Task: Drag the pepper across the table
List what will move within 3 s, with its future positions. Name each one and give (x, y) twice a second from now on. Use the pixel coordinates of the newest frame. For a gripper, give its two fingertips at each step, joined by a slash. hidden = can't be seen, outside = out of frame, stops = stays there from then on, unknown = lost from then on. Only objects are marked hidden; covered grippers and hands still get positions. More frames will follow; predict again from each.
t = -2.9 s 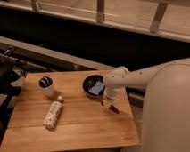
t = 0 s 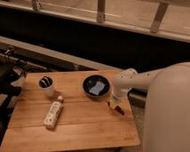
dark red chili pepper: (117, 109) (118, 109) (123, 105) (123, 105) (124, 106) (123, 106) (121, 107)
robot's right gripper: (111, 106)/(114, 102) (113, 105)/(114, 103) (118, 102)/(121, 98) (117, 103)/(120, 100) (120, 102)/(120, 101) (119, 102)/(120, 101) (117, 102)/(117, 102)

